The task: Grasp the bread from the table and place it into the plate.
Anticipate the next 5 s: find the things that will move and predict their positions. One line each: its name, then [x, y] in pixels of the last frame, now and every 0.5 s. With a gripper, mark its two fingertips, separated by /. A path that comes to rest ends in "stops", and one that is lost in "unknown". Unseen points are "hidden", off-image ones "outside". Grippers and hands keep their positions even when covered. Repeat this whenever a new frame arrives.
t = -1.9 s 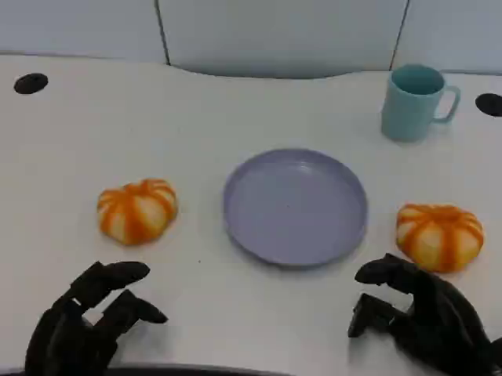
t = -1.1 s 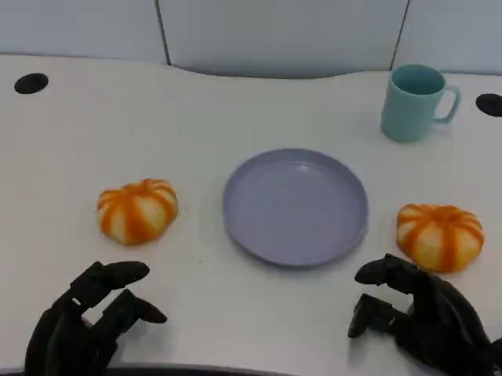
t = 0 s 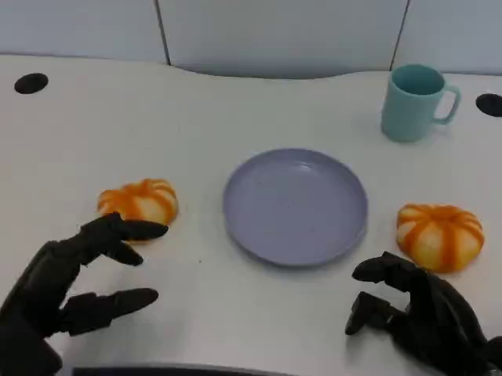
orange-striped bread: [137, 211] [137, 211] [137, 211] [137, 211] [137, 211] [137, 211] [139, 214] [141, 218] [143, 219] [153, 205] [180, 169]
left gripper: [157, 295]/[167, 229] [147, 268]/[158, 179] [133, 235]/[150, 141] [144, 229]/[149, 146] [156, 237]/[155, 156] [161, 249]/[153, 177] [159, 251]/[151, 189] [155, 245]/[151, 196] [158, 246]/[150, 201] [168, 232]/[157, 189] [192, 197]/[180, 155]
right gripper: [348, 333]/[353, 275] [344, 333]/[350, 275] [344, 335]/[350, 276] [346, 342]/[351, 283] [349, 347]/[353, 287] [352, 357]/[357, 297] [358, 364]/[364, 303] [364, 368]/[371, 305] [363, 369]/[369, 306] [361, 366]/[365, 304] [353, 361]/[357, 299]

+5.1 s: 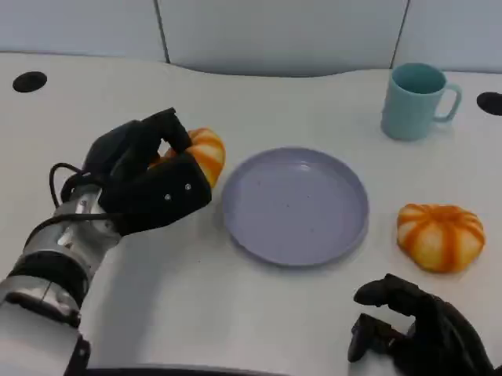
orange-striped bread: [187, 162] [246, 167] [278, 185] [281, 190] [279, 204] [288, 220] stops
left gripper: [198, 191]/[186, 148] [248, 199]/[250, 152] [271, 215]/[283, 169] [273, 220]/[287, 177] [276, 221]/[297, 171] [281, 215]/[303, 163] [289, 199]/[294, 142] [242, 202]/[249, 143] [182, 209]/[195, 151] [169, 249]/[170, 195] [168, 297]/[151, 247]
right gripper: [351, 360]/[355, 298] [344, 352]/[348, 291] [340, 349]/[345, 289] [336, 346]/[345, 289] [334, 344]/[343, 288] [333, 342]/[342, 286] [333, 342]/[342, 286] [334, 338]/[343, 282] [337, 334]/[343, 278] stops

